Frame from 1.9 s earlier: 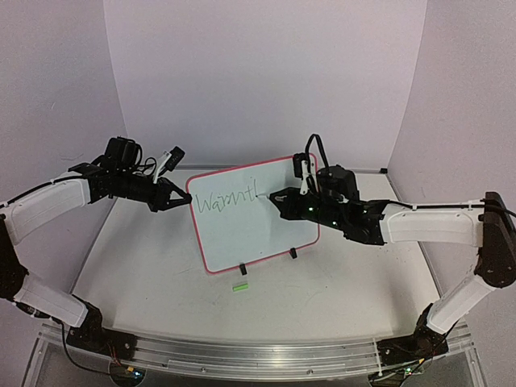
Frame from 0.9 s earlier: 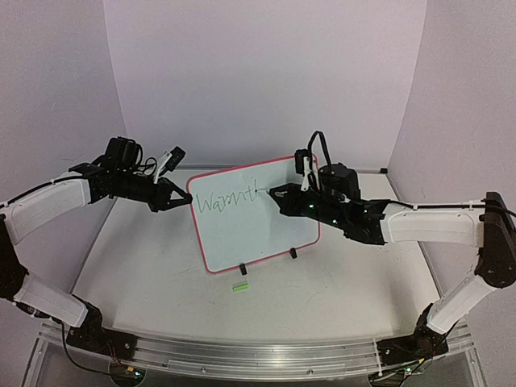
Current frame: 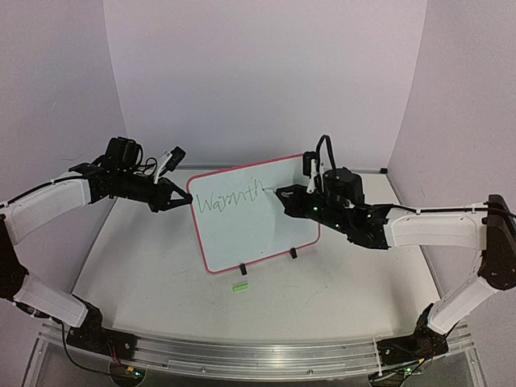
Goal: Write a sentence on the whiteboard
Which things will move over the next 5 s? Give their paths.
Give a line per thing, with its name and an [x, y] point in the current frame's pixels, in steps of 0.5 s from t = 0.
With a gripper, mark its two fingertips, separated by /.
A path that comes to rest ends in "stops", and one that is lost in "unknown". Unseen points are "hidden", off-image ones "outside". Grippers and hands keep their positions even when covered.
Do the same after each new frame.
white marker pen: [279, 193] [282, 197] [288, 192] [305, 188] [302, 186] [302, 185] [304, 184] [305, 184] [300, 181] [300, 181] [304, 178]
right gripper: [277, 189]/[275, 193] [280, 195]/[278, 199] [285, 189]/[284, 193] [302, 184]/[301, 188] [299, 182]/[298, 186] [299, 182]/[298, 186] [301, 181]/[300, 185] [302, 181]/[301, 185] [297, 178]/[296, 182] [297, 178]/[295, 182] [301, 175]/[300, 179]

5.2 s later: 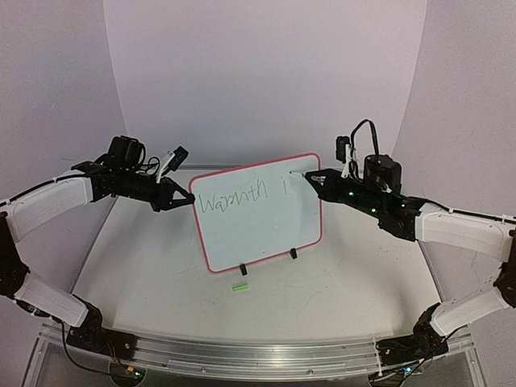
white marker pen: [308, 177] [305, 182] [305, 184] [306, 187] [307, 191] [306, 187] [309, 182] [313, 185] [315, 192] [303, 201] [268, 225]
right gripper: [306, 173]/[305, 177] [303, 179]/[302, 183] [302, 181]/[301, 185] [304, 184]/[303, 188] [304, 189]/[303, 193] [304, 184]/[303, 188] [307, 179]/[305, 183] [310, 182]/[309, 186] [312, 189]/[311, 193] [300, 199]/[299, 203] [265, 222]/[264, 227]

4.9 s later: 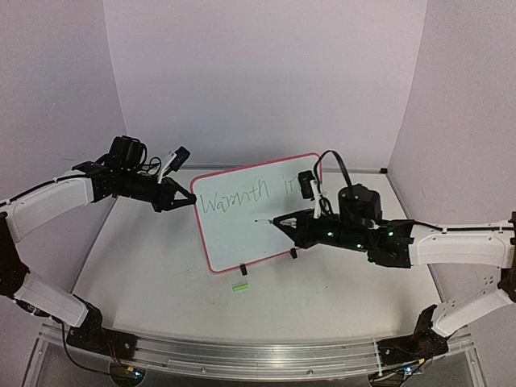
white marker pen: [276, 222] [236, 239] [227, 235] [226, 232] [222, 234] [226, 239] [226, 236] [228, 232] [229, 235] [230, 237] [242, 233]
right gripper: [273, 219]/[272, 223] [233, 237]/[232, 241] [224, 232]/[223, 236] [224, 228]/[222, 232] [220, 231]/[219, 235] [223, 237]/[222, 241] [223, 233]/[223, 238] [225, 229]/[225, 233] [227, 232]/[226, 236] [228, 235]/[227, 239] [239, 231]/[238, 235]

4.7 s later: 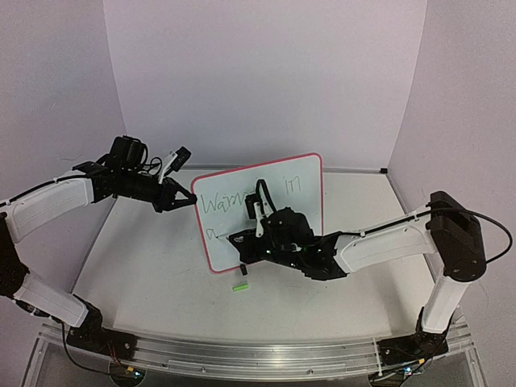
white marker pen: [231, 238] [247, 231] [252, 228] [248, 226] [246, 226] [246, 227] [248, 227] [249, 227] [249, 235] [248, 243] [250, 234]
right gripper: [229, 235]/[228, 239] [244, 228]/[243, 232] [249, 225]/[248, 229] [245, 222]/[244, 227] [243, 223]/[242, 228] [244, 224]/[243, 229] [246, 224]/[244, 229] [247, 224]/[245, 229] [246, 232]/[246, 236] [245, 240]/[244, 245] [248, 231]/[247, 236]

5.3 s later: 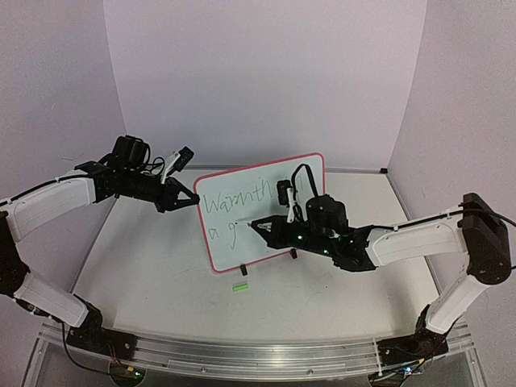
white marker pen: [254, 225] [254, 227] [256, 225] [258, 223] [255, 223] [256, 226] [259, 231] [266, 222] stops
right gripper: [252, 222]/[251, 227] [252, 223]/[251, 228] [254, 222]/[252, 227] [256, 219]/[255, 223] [252, 219]/[251, 224] [253, 223]/[252, 228] [257, 228]/[256, 232] [263, 219]/[263, 224] stops

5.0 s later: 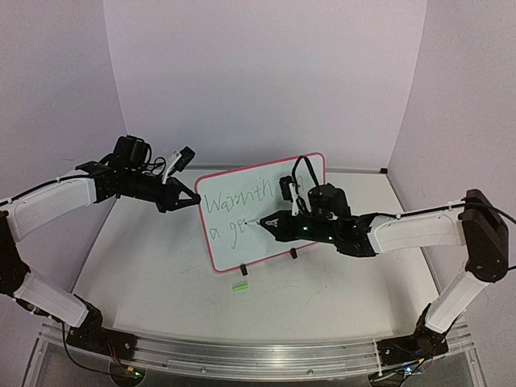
white marker pen: [263, 223] [262, 226] [263, 224] [267, 222] [269, 224] [272, 227] [274, 225] [272, 221] [274, 219] [278, 216] [275, 212]
right gripper: [260, 219]/[259, 224] [259, 224]/[259, 229] [260, 221]/[260, 225] [264, 219]/[263, 223] [266, 221]/[265, 225] [269, 223]/[268, 228] [271, 221]/[270, 226] [269, 217]/[268, 221] [272, 216]/[271, 220] [275, 212]/[274, 217] [272, 209]/[271, 214]

